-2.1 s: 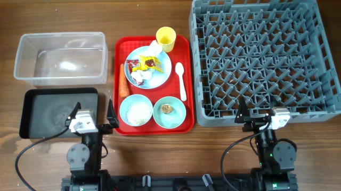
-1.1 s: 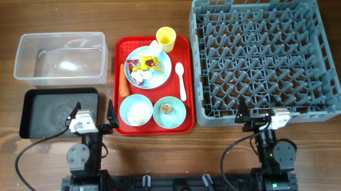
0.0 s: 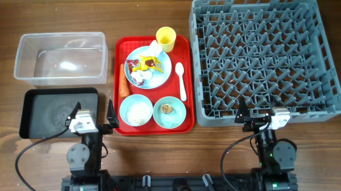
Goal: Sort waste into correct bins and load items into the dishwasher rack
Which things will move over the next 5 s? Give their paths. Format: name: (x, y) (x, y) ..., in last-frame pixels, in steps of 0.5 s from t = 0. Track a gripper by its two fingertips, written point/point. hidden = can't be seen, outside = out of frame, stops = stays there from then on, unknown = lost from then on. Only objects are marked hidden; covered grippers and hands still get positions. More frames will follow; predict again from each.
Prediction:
yellow snack wrapper: (149, 64) (149, 64) (149, 64) (149, 64) (149, 64) (149, 64) (149, 63) (134, 57) (119, 51) (89, 53) (70, 58)
robot's left gripper: (80, 103)/(109, 100) (80, 103)/(109, 100) (82, 101)/(111, 100) (87, 83)/(116, 84) (123, 70)/(141, 71) (130, 64)/(151, 63) (135, 64)/(152, 62) (146, 63)/(146, 63) (128, 53)/(128, 53) (61, 63)/(61, 63) (64, 59)/(64, 59)

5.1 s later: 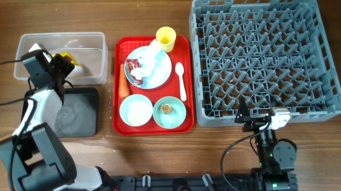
yellow snack wrapper: (67, 59) (76, 62) stops
large crumpled white tissue: (152, 50) (152, 50) (152, 50) (152, 50) (152, 50) (152, 50) (151, 50) (113, 55) (75, 60) (52, 65) (51, 67)
robot's left gripper: (63, 61)/(65, 59) (57, 65)/(70, 53) (89, 49)/(108, 41) (129, 56)/(149, 54) (141, 50)/(160, 55) (143, 49)/(159, 54) (151, 53)/(152, 54) (130, 27)/(130, 27) (56, 41)/(56, 41) (39, 63)/(50, 54) (37, 54)/(53, 42)

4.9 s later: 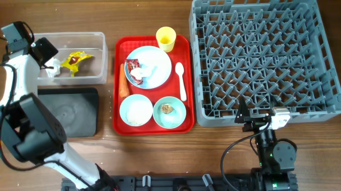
small crumpled white tissue: (142, 72) (142, 72) (142, 72) (142, 72) (142, 72) (142, 73) (142, 75) hidden hidden (82, 60) (82, 74)
robot's left gripper: (35, 60)/(50, 48) (97, 45)/(125, 39) (127, 65)/(151, 64) (131, 68)/(152, 68) (132, 68)/(153, 68) (134, 68)/(154, 68) (144, 70)/(144, 70) (134, 47)/(134, 47) (76, 45)/(76, 44) (78, 49)/(80, 48) (66, 52)/(88, 40)

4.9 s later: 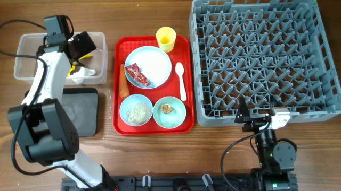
robot's left gripper: (68, 54)/(89, 42) (79, 46)/(103, 37) (119, 58)/(143, 53) (129, 61)/(145, 55) (129, 66)/(142, 58) (130, 69)/(142, 62) (131, 67)/(140, 62) (135, 64)/(136, 64) (131, 45)/(131, 45) (79, 30)/(79, 30) (77, 43)/(81, 39)

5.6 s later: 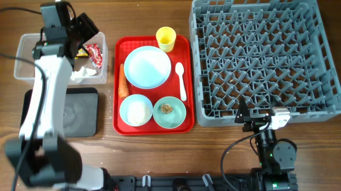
light blue rice bowl: (136, 110) (136, 110) (136, 110) (136, 110) (136, 110) (136, 110) (135, 109) (132, 108) (125, 105) (96, 103) (46, 105)
robot's left gripper: (78, 33)/(93, 22) (127, 75)/(144, 70) (145, 98)/(157, 94) (144, 104)/(155, 99) (145, 102)/(157, 97) (141, 101)/(151, 95) (146, 105)/(152, 102) (147, 107)/(147, 107) (143, 100)/(143, 100) (110, 91)/(110, 91) (56, 90)/(56, 90)

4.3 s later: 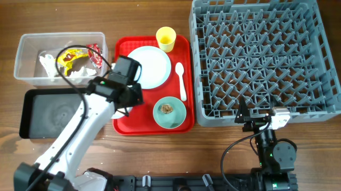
light blue rice bowl: (116, 103) (66, 104) (50, 103) (56, 101) (52, 99) (58, 100) (57, 100) (57, 101) (55, 100) (53, 99) (51, 99)
robot's left gripper: (132, 98)/(132, 98) (72, 89)/(72, 89) (57, 85)/(57, 85) (65, 89)/(65, 89) (56, 92)/(56, 92) (61, 95)/(61, 95) (58, 102)/(58, 102) (55, 99)/(55, 99) (53, 97)/(53, 97) stops

